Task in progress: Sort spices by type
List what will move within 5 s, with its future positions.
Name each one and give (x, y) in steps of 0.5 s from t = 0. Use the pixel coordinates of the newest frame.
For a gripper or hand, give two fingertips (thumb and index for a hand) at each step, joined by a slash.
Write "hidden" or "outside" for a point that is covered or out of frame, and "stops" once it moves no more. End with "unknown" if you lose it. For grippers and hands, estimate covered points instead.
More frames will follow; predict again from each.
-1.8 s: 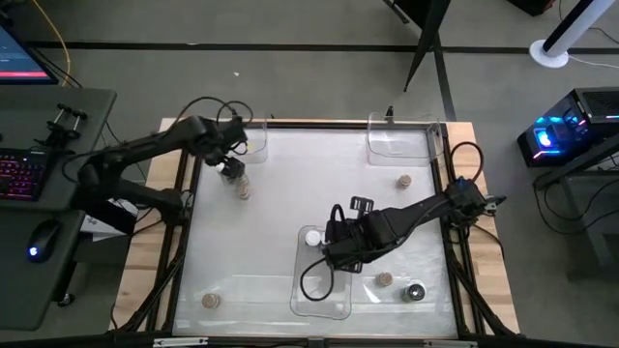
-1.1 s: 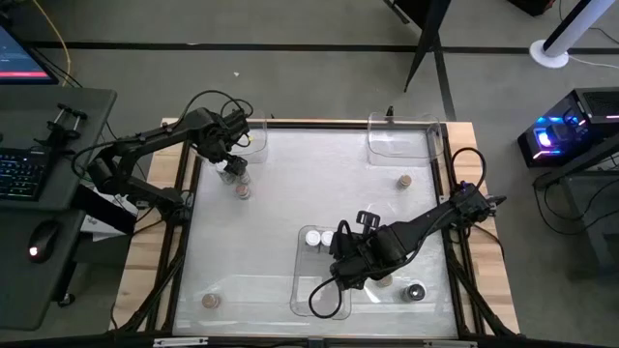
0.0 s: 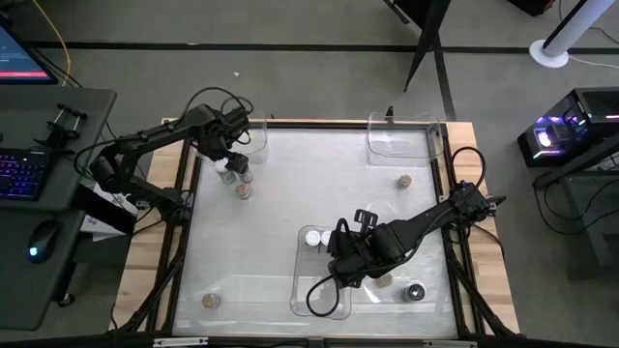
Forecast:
white-lidded spice jar: (226, 174) (226, 174) (226, 174) (226, 174) (242, 193) (286, 223) hidden hidden hidden hidden hidden
robot's left gripper: (215, 157)/(230, 166) (212, 164)/(227, 173) (216, 162)/(229, 172) (215, 166)/(223, 171) (219, 163)/(227, 168) (273, 213)/(277, 222) (305, 237)/(304, 250) (303, 244)/(301, 255) (305, 243)/(302, 255) (307, 242)/(303, 257) (303, 238)/(299, 257)
robot's right gripper: (346, 245)/(346, 245) (345, 245)/(345, 245) (341, 246)/(341, 246) (339, 245)/(339, 245) (348, 231)/(348, 231) (368, 188)/(368, 188) (370, 185)/(370, 185) (370, 188)/(370, 188) stops

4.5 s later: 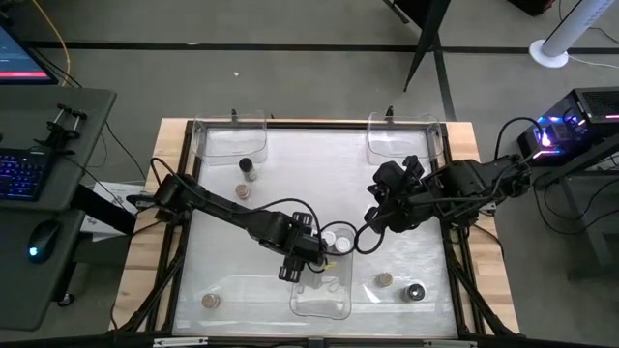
robot's left gripper: (307, 241)/(304, 258) (301, 236)/(298, 256) (268, 203)/(272, 218) (282, 256)/(282, 257) (294, 263)/(294, 263) (301, 265)/(301, 265) (284, 251)/(284, 251) (261, 206)/(261, 206) (239, 202)/(240, 203) (233, 180)/(244, 189) (236, 186)/(251, 192)
robot's right gripper: (369, 189)/(369, 189) (369, 192)/(369, 192) (341, 256)/(341, 256) (328, 271)/(328, 271) (325, 257)/(325, 257) (320, 258)/(320, 258) (333, 254)/(333, 254) (352, 221)/(352, 221) (349, 203)/(349, 203) (358, 183)/(358, 183) (357, 185)/(357, 185)

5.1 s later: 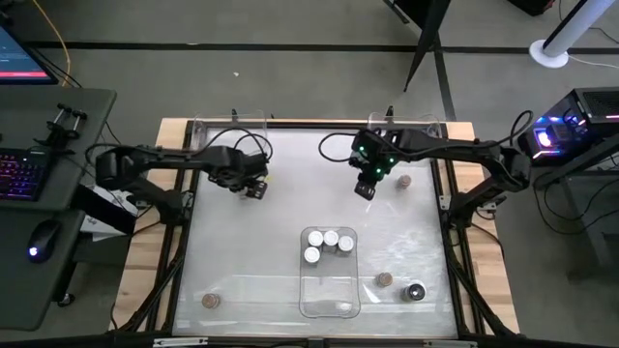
brown-lidded spice jar: (243, 191) (243, 191) hidden hidden hidden hidden hidden hidden hidden hidden (257, 134)
human hand: outside outside outside outside (199, 336)/(203, 319) (194, 332)/(195, 312) (188, 339)/(194, 324) (192, 333)/(202, 316) (198, 331)/(210, 304) outside outside
robot's left gripper: (235, 186)/(250, 191) (239, 191)/(247, 195) (251, 177)/(257, 181) (243, 116)/(246, 123) (257, 124)/(257, 131) (254, 123)/(255, 130) (250, 127)/(250, 134) (251, 132)/(250, 139) (254, 129)/(254, 139) (255, 120)/(255, 135) (252, 93)/(259, 109)
robot's right gripper: (357, 186)/(357, 186) (349, 183)/(349, 183) (344, 180)/(344, 180) (339, 181)/(339, 181) (337, 186)/(337, 186) (336, 192)/(336, 192) (334, 190)/(334, 190) (331, 188)/(331, 188) (331, 188)/(331, 188) (331, 188)/(331, 188) (332, 181)/(332, 181)

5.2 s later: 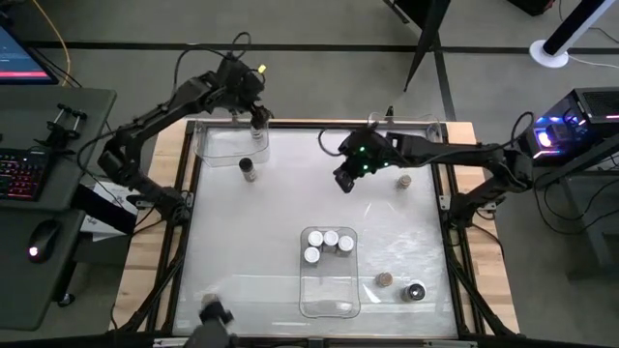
brown-lidded spice jar: (403, 182) hidden hidden hidden hidden hidden (283, 192) (282, 194) (280, 195) hidden hidden
robot's left gripper: (261, 101)/(271, 114) (301, 158)/(306, 170) (301, 155)/(307, 168) (301, 154)/(307, 167) (301, 160)/(305, 173) (291, 157)/(295, 172) (268, 172)/(273, 186) (255, 173)/(260, 189) (282, 185)/(282, 202) (285, 186)/(285, 202) (281, 187)/(280, 197)
robot's right gripper: (334, 172)/(334, 172) (372, 183)/(372, 183) (406, 177)/(406, 177) (407, 178)/(407, 178) (383, 182)/(383, 182) (344, 192)/(344, 192) (297, 190)/(297, 190) (292, 164)/(292, 164) (336, 138)/(336, 138) (341, 137)/(341, 137) (341, 138)/(341, 138)

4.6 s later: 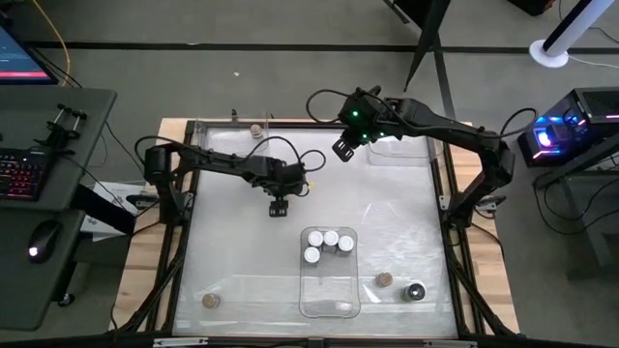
robot's left gripper: (284, 186)/(284, 202) (281, 188)/(281, 196) (258, 129)/(262, 137) (231, 127)/(237, 134) (243, 129)/(244, 137) (246, 123)/(247, 133) (247, 123)/(249, 134) (247, 126)/(248, 138) (244, 118)/(245, 132) (242, 113)/(249, 126) (242, 177)/(246, 192)

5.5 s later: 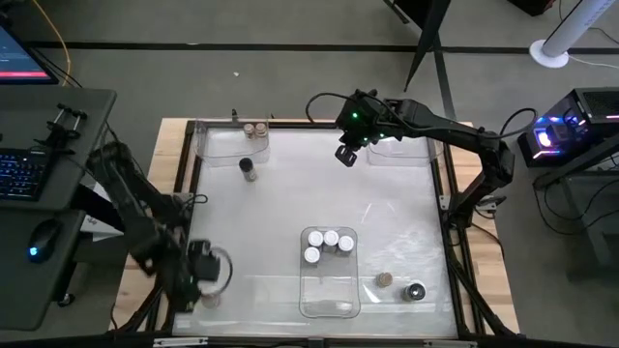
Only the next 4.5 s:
robot's left gripper: (210, 276)/(206, 295) (208, 292)/(206, 311) (213, 299)/(211, 318) (209, 295)/(208, 313) (210, 294)/(209, 312) (209, 295)/(209, 312) (211, 276)/(211, 286) (257, 168)/(261, 177) (235, 119)/(240, 126) (228, 128)/(234, 133)

